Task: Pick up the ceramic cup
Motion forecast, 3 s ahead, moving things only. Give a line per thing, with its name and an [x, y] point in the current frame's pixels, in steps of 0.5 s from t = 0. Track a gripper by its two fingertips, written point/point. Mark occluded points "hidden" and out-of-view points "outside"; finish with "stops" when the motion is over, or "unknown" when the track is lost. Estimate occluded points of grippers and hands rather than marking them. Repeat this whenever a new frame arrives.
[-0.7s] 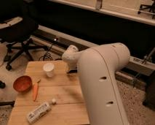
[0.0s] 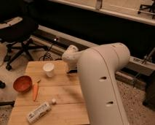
robot's right gripper: [67, 70]/[80, 65] [67, 70]/[80, 65] [67, 70]/[80, 65] [65, 68]/[79, 63] [62, 61]/[76, 56] [52, 60]/[65, 52] [47, 65]/[59, 57]

